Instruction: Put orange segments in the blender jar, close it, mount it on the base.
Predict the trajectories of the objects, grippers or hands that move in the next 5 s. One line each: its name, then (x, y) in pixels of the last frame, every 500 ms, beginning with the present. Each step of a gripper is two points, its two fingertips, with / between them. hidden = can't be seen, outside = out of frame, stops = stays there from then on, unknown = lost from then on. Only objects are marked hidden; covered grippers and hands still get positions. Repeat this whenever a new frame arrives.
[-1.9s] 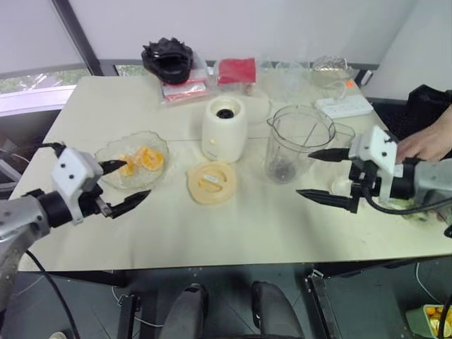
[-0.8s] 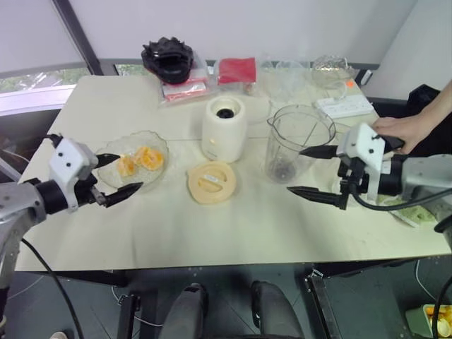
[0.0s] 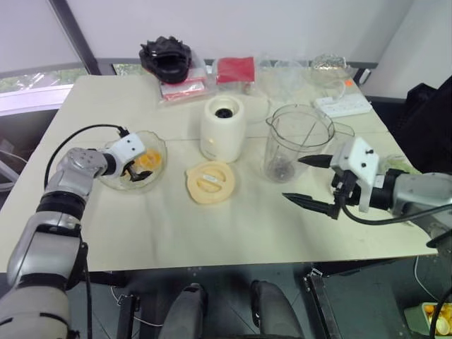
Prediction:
peeled orange piece: (151, 160) (151, 160) (151, 160) (151, 160) (151, 160) (142, 129) (160, 79) (274, 73) (323, 104) (296, 158) (287, 170)
left gripper: (134, 153)/(153, 172) (138, 153)/(156, 172) (144, 153)/(159, 170) (147, 154)/(158, 166) (148, 155)/(157, 162) (141, 125)/(150, 131) (156, 78)/(169, 82) (270, 68)/(279, 80) (318, 100)/(326, 114) (315, 108)/(321, 135) (283, 109)/(291, 138)
right gripper: (282, 194)/(297, 160) (280, 194)/(297, 161) (281, 184)/(295, 149) (282, 180)/(296, 145) (282, 179)/(297, 144) (279, 182)/(292, 147) (274, 187)/(288, 153) (276, 200)/(300, 171) (291, 208)/(323, 184) (298, 207)/(333, 185) (314, 208)/(351, 191)

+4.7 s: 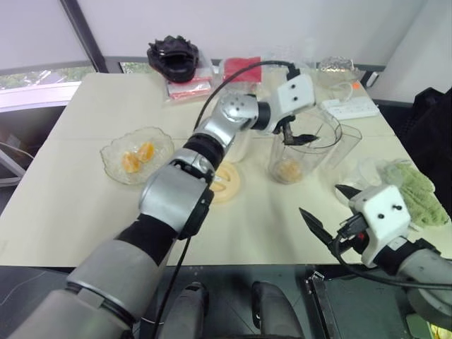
translucent measuring cup: (367, 182) (367, 182) (367, 182) (365, 181) (364, 181) (363, 181) (364, 180) (369, 180) (381, 166) (371, 135) (361, 104)
left gripper: (313, 108)/(319, 138) (263, 109)/(272, 138) (221, 133)/(230, 160) (220, 155)/(230, 182) (219, 173)/(229, 200) (218, 173)/(227, 200) (218, 171)/(227, 198) (216, 170)/(225, 197) (218, 167)/(228, 195) (221, 158)/(234, 184) (224, 149)/(239, 173)
right gripper: (299, 207)/(335, 186) (323, 209)/(363, 194) (355, 209)/(398, 203) (367, 203)/(404, 199) (378, 197)/(409, 195) (380, 193)/(408, 191) (384, 186)/(403, 186) (391, 185)/(398, 186) (404, 174)/(411, 176) (401, 141)/(408, 141) (398, 109)/(404, 107)

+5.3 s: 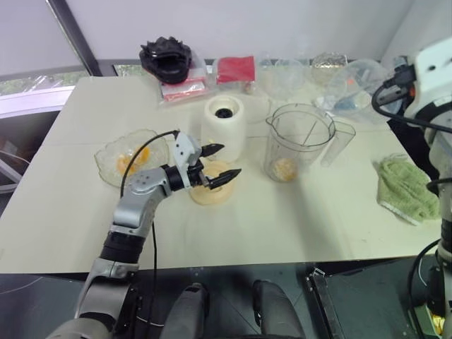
translucent measuring cup: (356, 91) (351, 92) (349, 95) (379, 91) (407, 129) (390, 167) (372, 179) stops
left gripper: (225, 145)/(242, 169) (225, 145)/(242, 169) (224, 145)/(241, 169) (226, 148)/(242, 172) (224, 150)/(240, 175) (222, 151)/(237, 177) (218, 152)/(232, 178) (218, 153)/(233, 179) (221, 153)/(236, 179) (218, 153)/(232, 178) (213, 156)/(221, 181)
right gripper: (395, 95)/(401, 93) (388, 94)/(395, 92) (385, 96)/(391, 94) (410, 99)/(417, 100) (431, 144)/(437, 146) (413, 182)/(420, 185) (395, 190)/(402, 192) (393, 190)/(404, 193) (389, 190)/(416, 198) (377, 206)/(412, 215) (334, 205)/(371, 198)

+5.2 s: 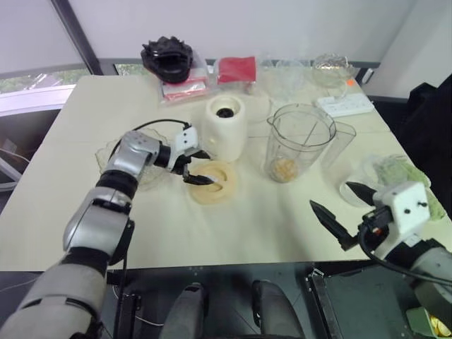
clear blender jar: (299, 143) (299, 143) (299, 143) (299, 143) (299, 143) (299, 143) (299, 143) (297, 142) (295, 141) (293, 139) (286, 145)
pale yellow blender lid: (212, 182) (212, 182) (212, 182) (212, 183) (211, 185) (215, 182) (223, 174) (223, 164) (223, 155) (222, 151) (223, 128)
left gripper: (211, 157)/(215, 182) (211, 167)/(210, 188) (212, 169)/(207, 186) (214, 171)/(210, 186) (214, 175)/(209, 187) (217, 175)/(214, 183) (223, 165)/(221, 175) (221, 156)/(220, 167) (220, 146)/(219, 158) (219, 142)/(219, 154) (218, 119)/(219, 133)
right gripper: (309, 200)/(345, 182) (293, 190)/(329, 170) (288, 189)/(322, 166) (292, 188)/(325, 164) (295, 185)/(328, 161) (296, 183)/(330, 162) (299, 178)/(333, 163) (308, 164)/(340, 154) (316, 150)/(347, 145) (324, 140)/(343, 139) (325, 144)/(332, 144)

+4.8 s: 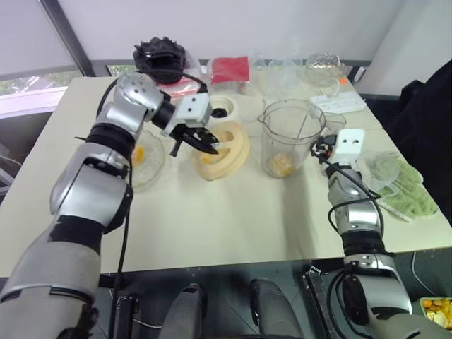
peeled orange piece: (282, 165) (268, 183) (244, 193) (244, 198) stops
clear blender jar: (292, 138) (278, 155) (246, 166) (246, 173) stops
pale yellow blender lid: (222, 150) (224, 95) (239, 117) (251, 131) (248, 148) (244, 161) stops
left gripper: (219, 142)/(218, 154) (218, 85)/(219, 101) (237, 107)/(236, 121) (251, 121)/(248, 135) (249, 138)/(244, 150) (247, 152)/(241, 163) (248, 153)/(241, 164) (250, 152)/(243, 163) (249, 147)/(247, 159) (246, 148)/(243, 160) (246, 148)/(243, 160)
right gripper: (329, 137)/(336, 137) (319, 153)/(326, 153) (285, 157)/(292, 157) (285, 167)/(292, 167) (284, 170)/(291, 170) (284, 172)/(291, 172) (282, 173)/(289, 173) (283, 175)/(291, 175) (285, 173)/(292, 173) (282, 171)/(289, 171) (282, 170)/(289, 170)

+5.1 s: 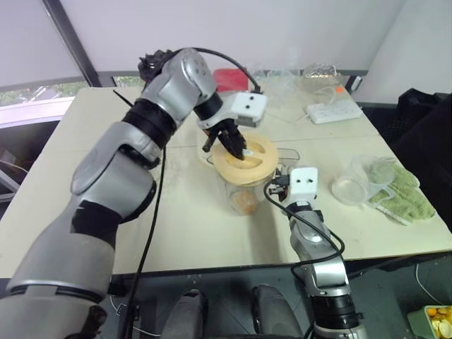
peeled orange piece: (244, 201) (242, 201) (242, 200) (241, 200) (241, 199) (242, 198) (257, 189) (273, 143) (234, 75) (217, 95) (213, 100)
clear blender jar: (246, 177) (244, 177) (244, 175) (243, 174) (243, 174) (244, 172) (258, 162) (277, 108) (233, 36) (214, 59) (208, 63)
pale yellow blender lid: (245, 158) (242, 160) (241, 158) (240, 156) (239, 155) (239, 156) (254, 144) (277, 79) (227, 3) (208, 17) (200, 24)
translucent measuring cup: (364, 179) (364, 179) (364, 179) (364, 179) (364, 179) (364, 179) (375, 181) (371, 179) (370, 178) (367, 174) (365, 173)
left gripper: (246, 148)/(244, 160) (243, 149)/(241, 161) (241, 146)/(241, 161) (238, 143)/(241, 161) (243, 124)/(249, 141) (273, 42)/(284, 49) (182, 157)/(196, 169) (181, 148)/(200, 160) (175, 148)/(197, 157) (162, 153)/(185, 161) (158, 152)/(182, 160)
right gripper: (282, 170)/(290, 170) (280, 169)/(287, 169) (279, 168)/(287, 168) (277, 166)/(286, 166) (276, 165)/(286, 165) (277, 164)/(287, 164) (297, 152)/(304, 152) (323, 95)/(330, 95) (282, 17)/(289, 17) (254, 40)/(261, 40) (245, 45)/(252, 45)

